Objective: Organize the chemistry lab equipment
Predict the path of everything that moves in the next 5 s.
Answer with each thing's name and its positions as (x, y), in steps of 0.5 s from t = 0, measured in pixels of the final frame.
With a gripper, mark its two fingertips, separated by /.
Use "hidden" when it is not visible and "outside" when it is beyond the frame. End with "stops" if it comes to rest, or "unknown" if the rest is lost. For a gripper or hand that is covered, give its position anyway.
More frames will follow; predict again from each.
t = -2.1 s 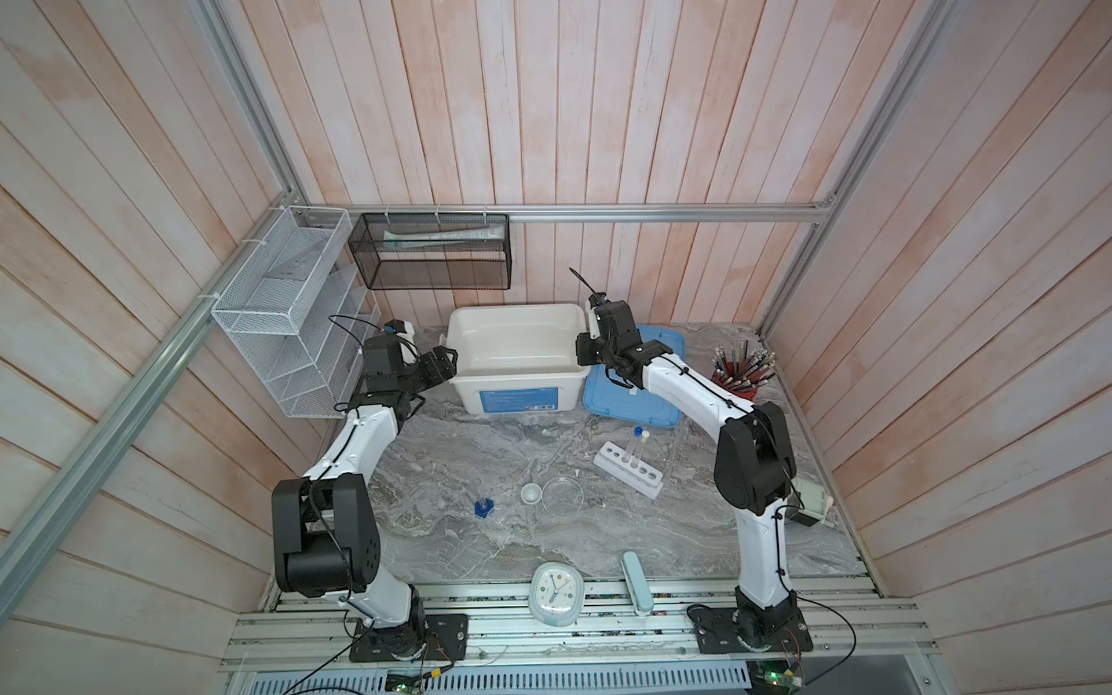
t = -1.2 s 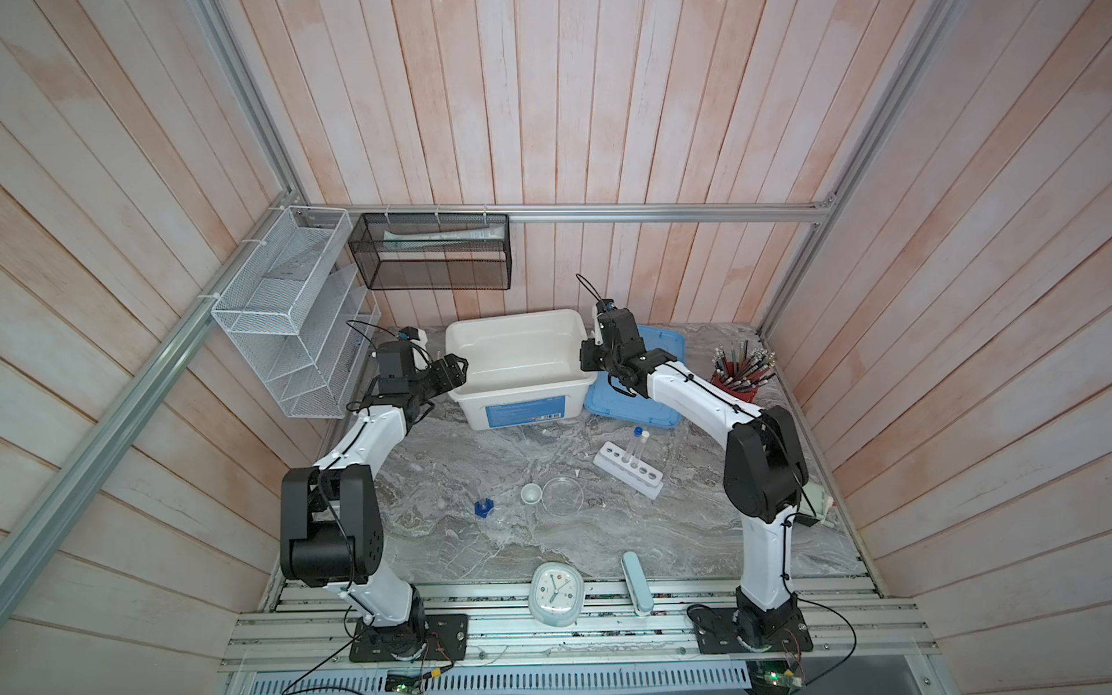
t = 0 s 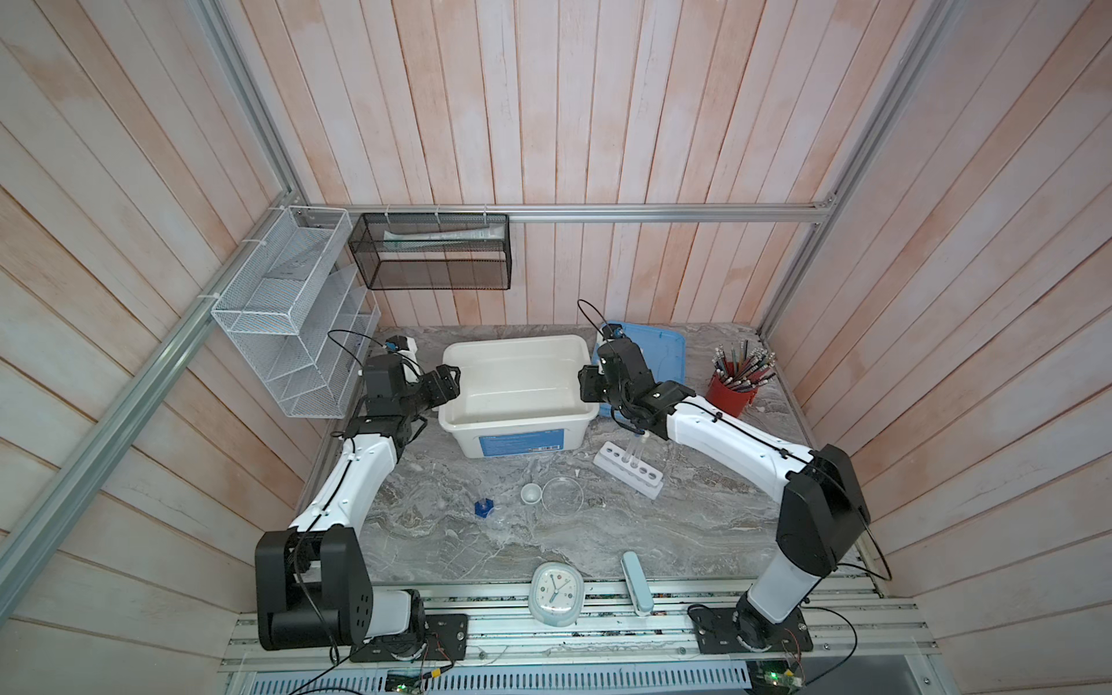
graduated cylinder with blue base: (481, 502) (481, 502) (481, 502) (481, 502) (481, 502) (481, 502) (481, 502) (479, 505) (483, 481) (510, 444) (537, 398)
robot's left gripper: (428, 382)/(458, 371) (402, 370)/(445, 365) (402, 395)/(446, 394) (412, 394)/(453, 397) stops
robot's right gripper: (579, 374)/(597, 374) (559, 393)/(579, 382) (502, 476)/(515, 456) (481, 496)/(492, 478) (475, 498)/(485, 482) (476, 500)/(485, 486) (470, 492)/(478, 481) (471, 489)/(475, 483) (476, 470)/(480, 463) (507, 431)/(512, 424) (545, 353)/(551, 348)

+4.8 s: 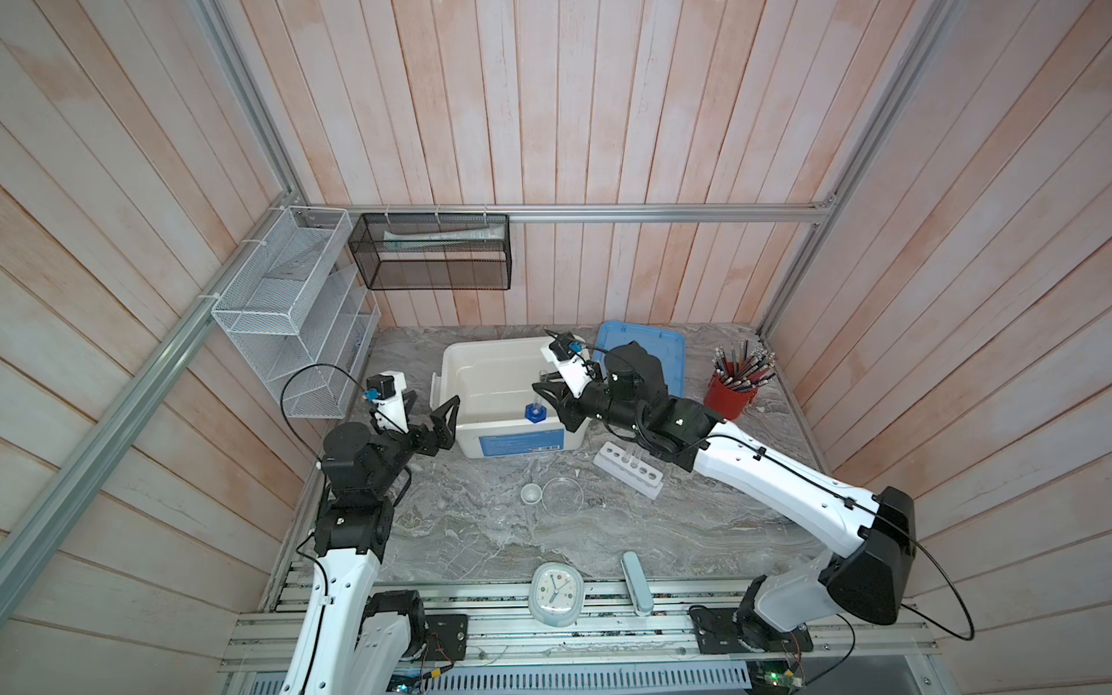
graduated cylinder with blue base: (535, 401) (540, 392) (546, 383) (551, 374) (544, 378) (539, 381) stops
robot's left gripper: (416, 393)/(457, 399) (416, 393)/(458, 399) (417, 393)/(458, 400) (417, 393)/(458, 400) (417, 393)/(458, 400) (417, 393)/(458, 400) (417, 393)/(458, 400) (416, 393)/(458, 400) (416, 393)/(458, 400) (419, 397)/(461, 404) (460, 424)/(495, 446)
robot's right gripper: (534, 386)/(539, 380) (543, 353)/(549, 349) (547, 351)/(553, 349) (545, 349)/(551, 347) (532, 353)/(537, 350) (532, 366)/(538, 364) (534, 364)/(540, 362) (532, 364)/(543, 360) (529, 359)/(545, 352) (547, 318)/(566, 310) (611, 339)/(633, 332)

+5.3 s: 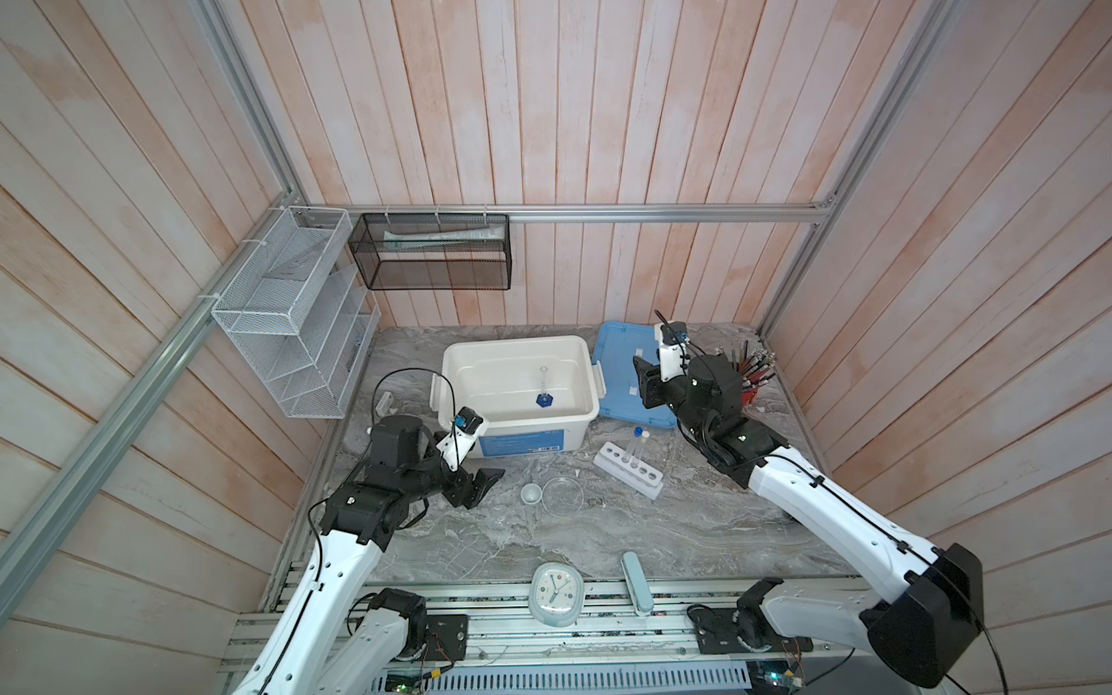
small clear glass vessel: (504, 516) (504, 516) (504, 516) (504, 516) (504, 516) (505, 515) (500, 497) (497, 433) (499, 382) (492, 393) (490, 401)
robot's left gripper: (475, 446)/(502, 473) (471, 472)/(494, 499) (476, 495)/(489, 515) (486, 502)/(495, 519) (493, 506)/(499, 516) (497, 509)/(497, 510) (492, 490)/(492, 491) (485, 412)/(486, 413) (484, 375)/(485, 375) (479, 387)/(479, 387) (479, 401)/(480, 401)
robot's right gripper: (634, 359)/(655, 353) (642, 377)/(663, 373) (647, 382)/(666, 378) (644, 385)/(663, 381) (646, 386)/(664, 383) (647, 387)/(664, 384) (649, 390)/(666, 388) (653, 395)/(670, 393) (648, 395)/(664, 392) stops

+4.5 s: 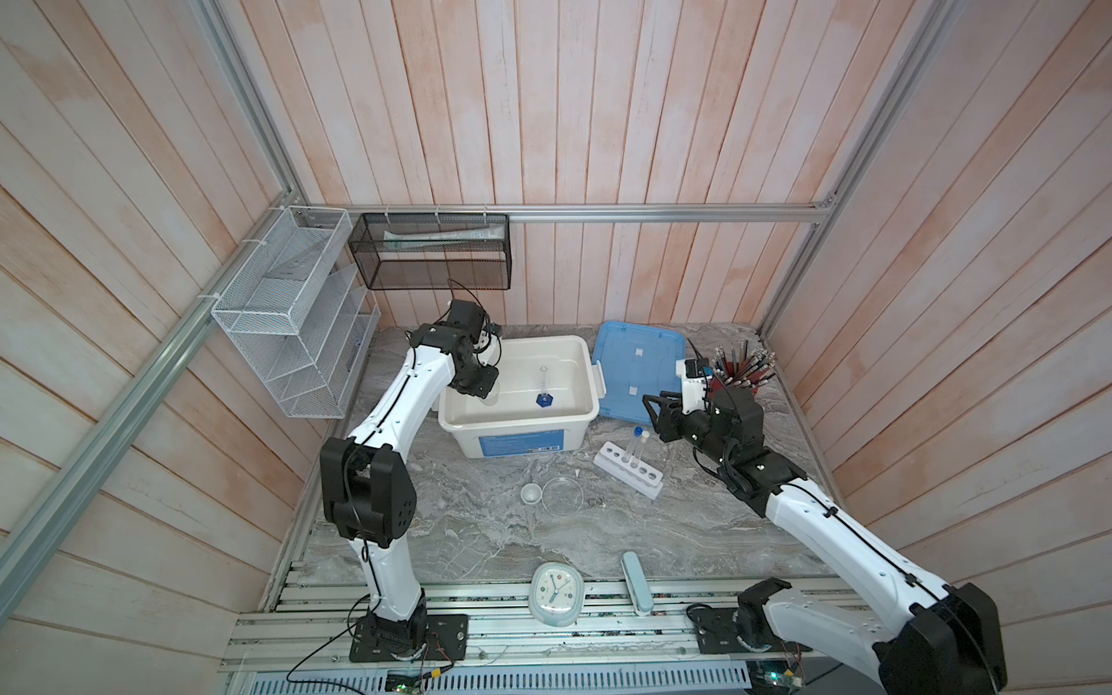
robot's left gripper: (479, 387)/(479, 387) (479, 401)/(480, 401) (484, 408)/(485, 408) (484, 418)/(484, 418) (484, 420)/(485, 421) (481, 415)/(492, 420) (485, 389)/(497, 395) (483, 362)/(496, 370) (483, 433)/(498, 440) (511, 469)/(525, 473) (508, 485)/(522, 486)

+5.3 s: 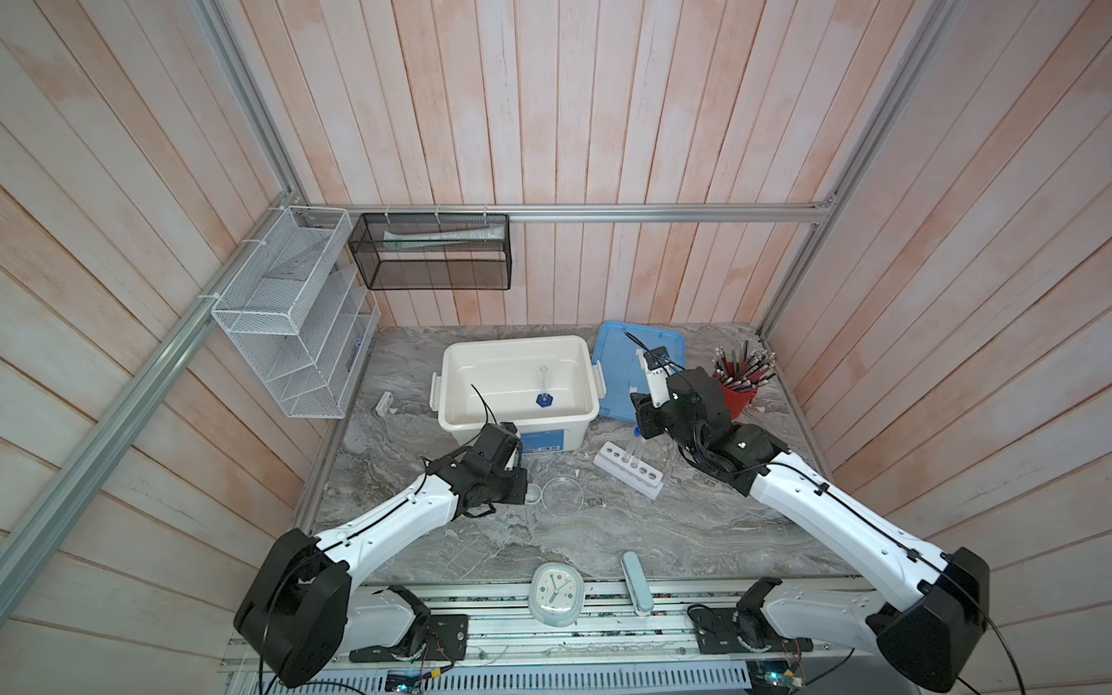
small white crucible: (530, 493) (530, 493) (530, 493) (530, 493) (531, 488) (519, 447) (498, 389) (492, 377) (516, 389) (539, 402) (558, 408)
robot's left gripper: (513, 485)/(526, 486) (518, 493)/(530, 495) (521, 494)/(531, 496) (525, 496)/(528, 496) (522, 491)/(524, 492) (526, 444)/(529, 445) (474, 377)/(476, 378) (484, 376)/(486, 376) (493, 382)/(495, 383) (534, 403)/(535, 404) (554, 408)/(555, 409)

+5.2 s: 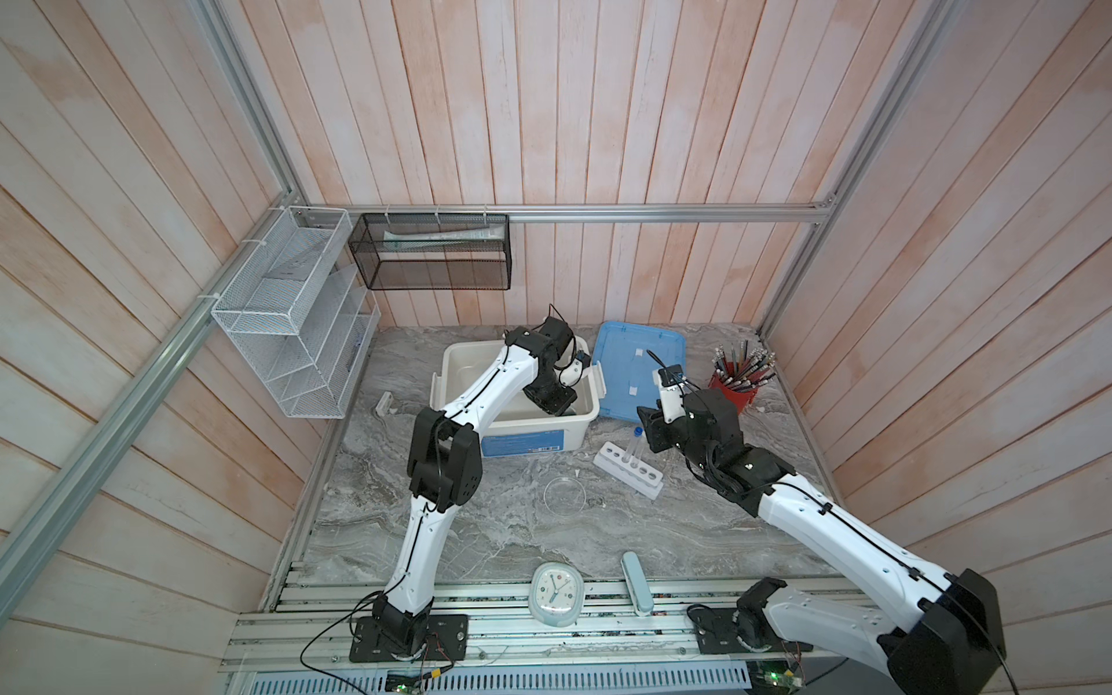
robot's left gripper: (560, 412)/(561, 412) (560, 406)/(561, 407) (559, 404)/(560, 404) (560, 408)/(561, 408) (562, 411)/(563, 411) (561, 411)/(567, 413) (559, 401)/(569, 405) (556, 366)/(569, 371) (481, 347)/(511, 358) (435, 370)/(484, 372) (420, 377)/(470, 376)
robot's right gripper: (639, 409)/(657, 403) (642, 410)/(659, 404) (643, 410)/(661, 404) (647, 414)/(665, 408) (649, 418)/(667, 413) (651, 417)/(669, 412) (651, 417)/(669, 412) (650, 411)/(669, 406) (600, 457)/(618, 449) (581, 479)/(598, 475) (580, 491)/(594, 488)

